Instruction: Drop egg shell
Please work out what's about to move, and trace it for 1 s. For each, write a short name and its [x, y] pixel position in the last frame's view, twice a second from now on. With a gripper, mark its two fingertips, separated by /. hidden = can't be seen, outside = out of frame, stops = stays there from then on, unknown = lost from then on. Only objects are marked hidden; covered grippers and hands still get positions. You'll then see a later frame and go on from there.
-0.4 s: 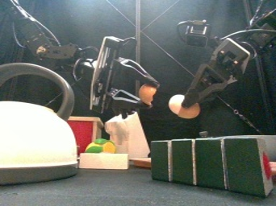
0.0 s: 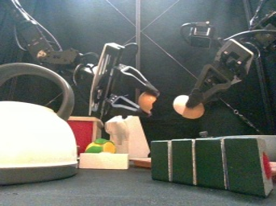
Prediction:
brown egg shell half: [147, 102] [152, 119] [149, 148]
white egg in partial brown shell: [189, 107] [195, 107] [195, 107]
left gripper: [158, 94]/[151, 115] [164, 112]/[154, 132] [164, 113]/[153, 134]
right gripper: [188, 107]/[190, 104] [195, 106]/[197, 104] [195, 106]/[197, 104]

